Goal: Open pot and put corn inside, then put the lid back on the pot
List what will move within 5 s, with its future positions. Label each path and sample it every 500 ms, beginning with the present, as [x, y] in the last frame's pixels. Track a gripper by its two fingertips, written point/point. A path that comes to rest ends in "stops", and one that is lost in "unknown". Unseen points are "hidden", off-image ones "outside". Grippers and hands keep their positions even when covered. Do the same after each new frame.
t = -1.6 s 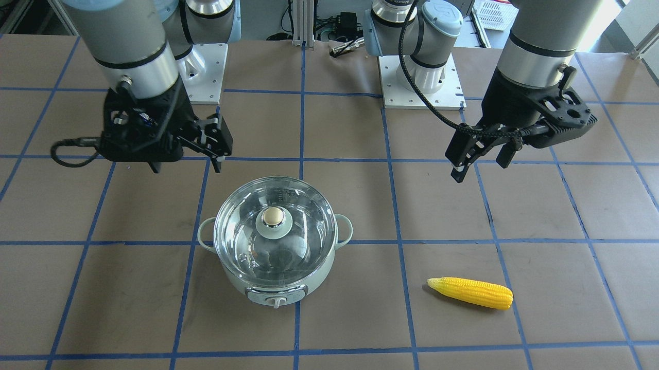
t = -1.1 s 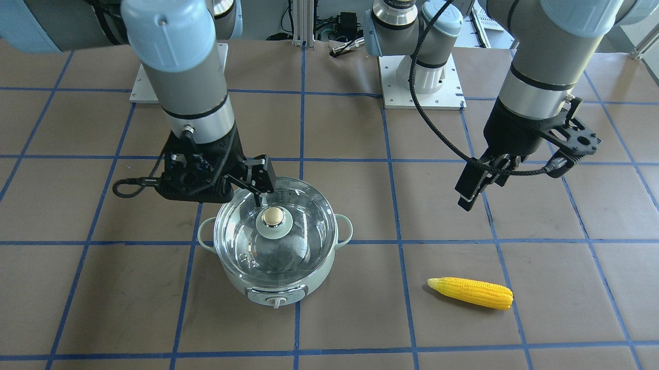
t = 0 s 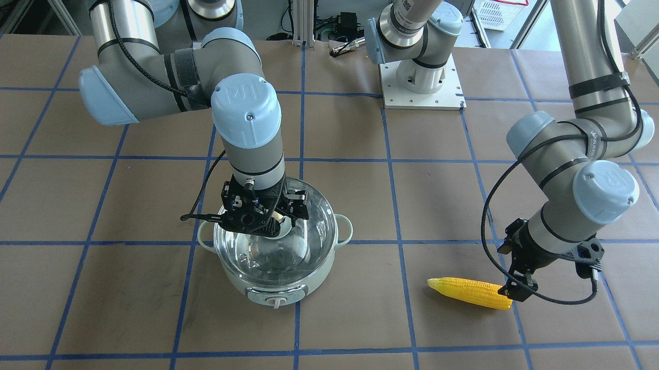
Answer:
glass pot lid with knob: [275, 228] [275, 228] [262, 227] [215, 222] [169, 217] [126, 209] [84, 200] [43, 191] [39, 189] [39, 188] [75, 194]
yellow corn cob: [471, 293] [471, 293] [469, 292] [462, 289] [455, 286] [413, 270] [348, 244] [282, 219] [276, 234] [276, 253] [276, 254]
robot's left gripper: [503, 251]/[504, 289] [494, 264]/[497, 302] [487, 271]/[490, 308] [480, 282]/[482, 306] [478, 285]/[480, 305] [427, 273]/[428, 290] [344, 253]/[343, 255] [293, 241]/[292, 243] [292, 237]/[284, 254] [296, 229]/[281, 261] [300, 221]/[279, 250]
robot's right gripper: [293, 224]/[250, 219] [292, 224]/[258, 220] [287, 225]/[264, 222] [279, 224]/[254, 222] [195, 210]/[167, 210] [83, 193]/[51, 195] [45, 184]/[14, 186] [44, 180]/[13, 183] [44, 179]/[13, 182] [44, 178]/[13, 180] [55, 179]/[22, 182]

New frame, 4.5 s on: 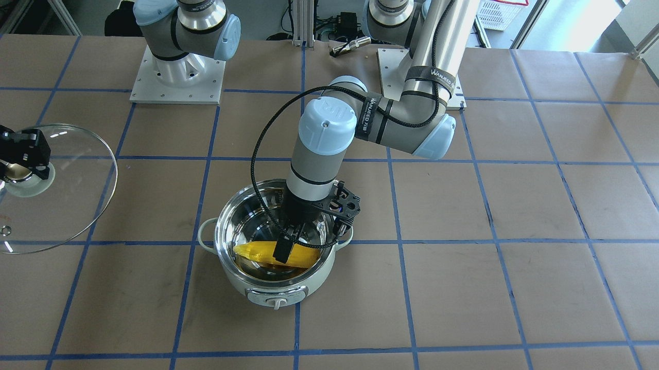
glass pot lid with knob: [39, 188] [76, 194] [115, 200] [187, 219] [218, 222] [249, 225] [276, 228] stops
robot's left gripper: [296, 229]/[281, 260] [301, 220]/[278, 249] [336, 208]/[301, 226] [422, 208]/[381, 217] [481, 183]/[435, 189] [490, 170]/[441, 173] [494, 173]/[445, 176] stops
robot's right gripper: [44, 177]/[13, 180] [57, 179]/[24, 182] [125, 187]/[94, 189] [218, 212]/[190, 212] [276, 225]/[250, 225] [285, 225]/[261, 225] stops

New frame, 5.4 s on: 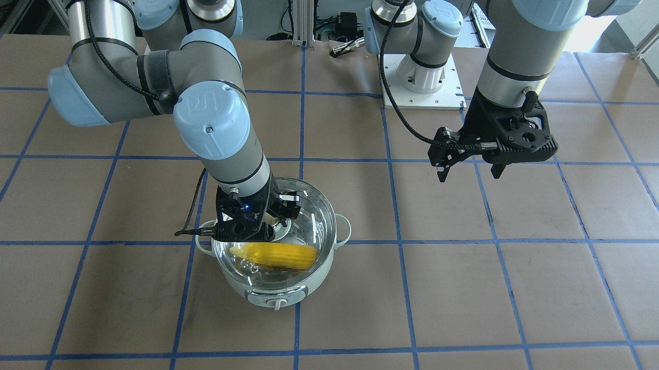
robot's right gripper: [285, 224]/[262, 224] [285, 226]/[262, 227] [283, 227]/[259, 227] [282, 228]/[258, 227] [282, 228]/[257, 227] [290, 226]/[244, 225] [227, 206]/[173, 209] [157, 142]/[95, 145] [176, 128]/[115, 131] stops

